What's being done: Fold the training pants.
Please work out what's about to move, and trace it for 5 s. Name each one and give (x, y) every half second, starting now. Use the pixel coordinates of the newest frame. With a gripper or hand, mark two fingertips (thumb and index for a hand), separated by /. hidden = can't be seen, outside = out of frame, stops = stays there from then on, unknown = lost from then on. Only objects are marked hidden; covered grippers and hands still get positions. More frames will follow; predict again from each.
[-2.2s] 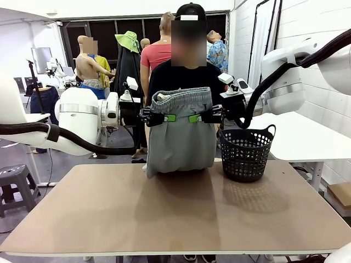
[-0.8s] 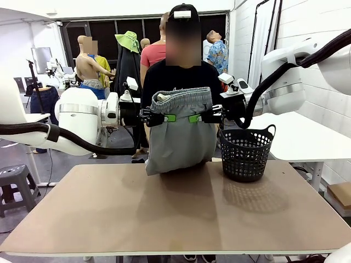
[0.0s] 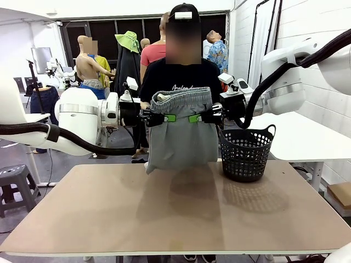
grey training pants: (182, 131) (182, 134) (183, 133) (183, 135) (182, 136) (182, 137) (182, 136) (183, 136) (183, 138) stops
hand on the left: outside outside outside outside outside outside outside outside (172, 85)/(177, 89) (172, 84)/(177, 88) (168, 82)/(169, 88)

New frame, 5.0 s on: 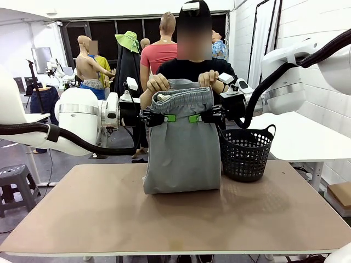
grey training pants: (183, 139) (183, 141) (183, 143) stops
hand on the left: (168, 82)/(169, 88) (162, 84)/(165, 90) (157, 85)/(160, 91) (155, 86)/(158, 92) (170, 84)/(164, 87) (182, 82)/(172, 81) (192, 88)/(185, 91) (195, 91)/(192, 102) (196, 88)/(192, 102) stops
hand on the right: (200, 80)/(201, 86) (198, 84)/(200, 93) (196, 87)/(200, 100) (194, 90)/(199, 105) (193, 91)/(199, 104) (193, 90)/(200, 102) (195, 89)/(200, 101) (194, 84)/(199, 101) (195, 82)/(201, 79) outside (223, 138)/(227, 146)

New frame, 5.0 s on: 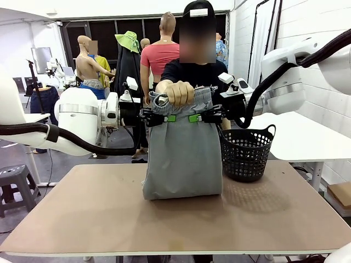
robot's left gripper: (176, 118)/(176, 117) (176, 118)/(176, 117) (176, 118)/(176, 117) (174, 122)/(173, 117) (171, 123)/(168, 114) (170, 124)/(166, 115) (163, 126)/(159, 118) (159, 128)/(154, 120) (157, 127)/(151, 119) stops
robot's right gripper: (189, 119)/(189, 119) (188, 119)/(189, 119) (189, 119)/(189, 120) (189, 116)/(192, 121) (191, 113)/(196, 120) (192, 113)/(196, 120) (199, 116)/(203, 122) (202, 118)/(206, 124) (205, 114)/(206, 121) (207, 114)/(206, 121) (203, 118)/(203, 125)

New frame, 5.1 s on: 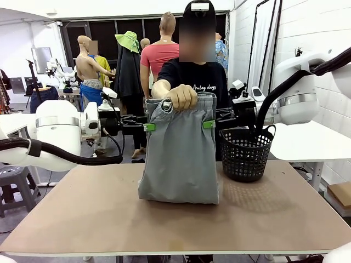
hand on the left: (198, 95)/(194, 107) (200, 96)/(195, 108) (203, 98)/(198, 110) (202, 99)/(197, 112) (202, 100)/(197, 112) (201, 99)/(196, 112) (200, 97)/(195, 110) (199, 95)/(194, 107) (205, 93)/(198, 105) (200, 90)/(194, 102) (204, 90)/(195, 102)
robot's left gripper: (155, 127)/(148, 120) (156, 133)/(154, 124) (155, 135)/(154, 126) (158, 138)/(157, 129) (163, 136)/(161, 128) (167, 138)/(165, 130) (170, 136)/(168, 127) (174, 127)/(171, 119) (181, 125)/(178, 117) (178, 122)/(175, 116) (179, 114)/(178, 112)
robot's right gripper: (202, 118)/(203, 125) (200, 122)/(204, 127) (201, 123)/(206, 128) (198, 125)/(202, 130) (195, 133)/(199, 137) (193, 133)/(196, 138) (189, 125)/(193, 131) (187, 121)/(191, 127) (186, 119)/(190, 125) (186, 114)/(187, 117) (188, 117)/(188, 117)

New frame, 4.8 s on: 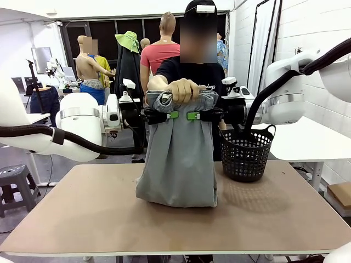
hand on the left: (205, 87)/(195, 100) (201, 94)/(195, 105) (201, 96)/(195, 107) outside outside outside outside outside outside outside outside
robot's left gripper: (179, 114)/(176, 111) (178, 119)/(178, 118) stops
robot's right gripper: (186, 115)/(187, 116) (188, 121)/(189, 121) stops

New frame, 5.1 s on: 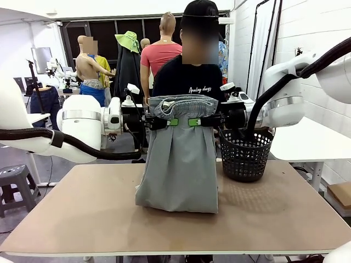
grey training pants: (179, 155) (175, 151) (173, 149) (173, 141) (172, 134) (172, 128) (169, 124) (167, 126) (167, 133) (166, 141) (166, 150)
black plastic basket: (246, 154) (246, 142) (251, 125) (268, 122) (279, 121) stops
hand on the left: outside outside (233, 116)/(242, 121) (265, 111)/(272, 116) (282, 109)/(289, 115) (278, 112)/(287, 118) (229, 156)/(230, 164) (216, 171)/(215, 180) (219, 170)/(217, 179) (216, 171)/(214, 180) (213, 171)/(210, 181)
hand on the right: (260, 131)/(264, 139) (253, 121)/(257, 128) (250, 112)/(257, 116) (259, 105)/(265, 110) (265, 102)/(269, 108) (263, 105)/(268, 111) outside outside outside outside outside
robot's left gripper: (178, 121)/(177, 121) (171, 111)/(171, 110) (171, 111)/(171, 110) (171, 102)/(171, 102) (170, 88)/(169, 87) (170, 88)/(169, 87) (167, 84)/(166, 84) (165, 88)/(164, 87) (162, 107)/(162, 106) (162, 122)/(161, 122) (162, 129)/(162, 129)
robot's right gripper: (188, 123)/(188, 123) (182, 112)/(182, 113) (182, 112)/(182, 112) (181, 103)/(181, 103) (179, 89)/(179, 90) (178, 89)/(178, 89) (176, 86)/(176, 86) (174, 90)/(173, 90) (171, 107)/(171, 107) (171, 123)/(171, 122) (171, 129)/(171, 129)

